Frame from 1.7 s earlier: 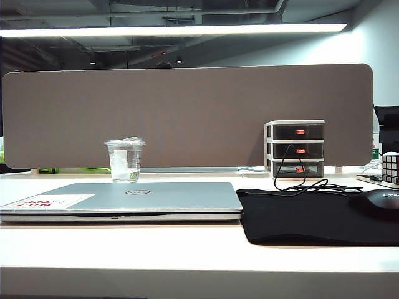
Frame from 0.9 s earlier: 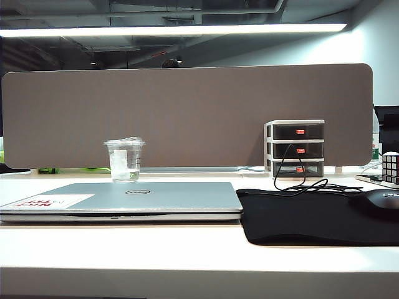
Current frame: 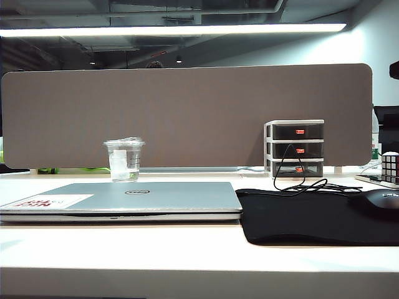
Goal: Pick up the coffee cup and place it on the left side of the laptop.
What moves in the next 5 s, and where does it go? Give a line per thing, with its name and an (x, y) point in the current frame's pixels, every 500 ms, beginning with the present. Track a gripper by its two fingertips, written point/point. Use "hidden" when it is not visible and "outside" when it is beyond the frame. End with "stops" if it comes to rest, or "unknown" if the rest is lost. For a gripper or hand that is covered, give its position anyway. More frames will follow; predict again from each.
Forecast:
robot's left gripper: outside outside outside/(2, 17) (10, 71)/(54, 64) (16, 80)/(57, 85) (45, 108)/(76, 113) (59, 131)/(83, 136) (83, 144)/(103, 147) (104, 151)/(130, 151) (108, 157)/(135, 156) (112, 158)/(135, 157)
robot's right gripper: (394, 70)/(394, 70) (394, 70)/(394, 70) (394, 70)/(394, 70) (394, 70)/(394, 70) (394, 70)/(394, 70) (394, 80)/(394, 80) (394, 86)/(394, 86) (394, 85)/(394, 85) (395, 90)/(395, 90) stops

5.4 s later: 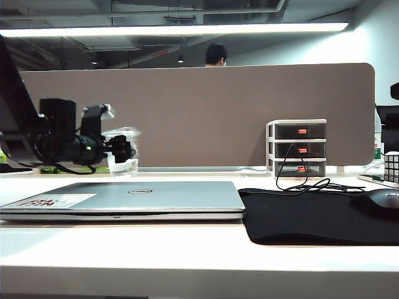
clear plastic lidded coffee cup: (122, 151) (69, 140) (14, 154) (14, 167) (11, 167) (6, 168) stops
robot's left gripper: (115, 151)/(134, 150) (66, 134)/(89, 134) outside/(21, 160) outside/(24, 170) outside/(14, 168) outside/(2, 176) outside outside outside outside outside
robot's right gripper: (395, 91)/(395, 91) (395, 91)/(395, 91) (395, 91)/(395, 91) (395, 91)/(395, 91) (395, 91)/(395, 91) (395, 95)/(395, 95) (395, 95)/(395, 95) outside outside outside outside

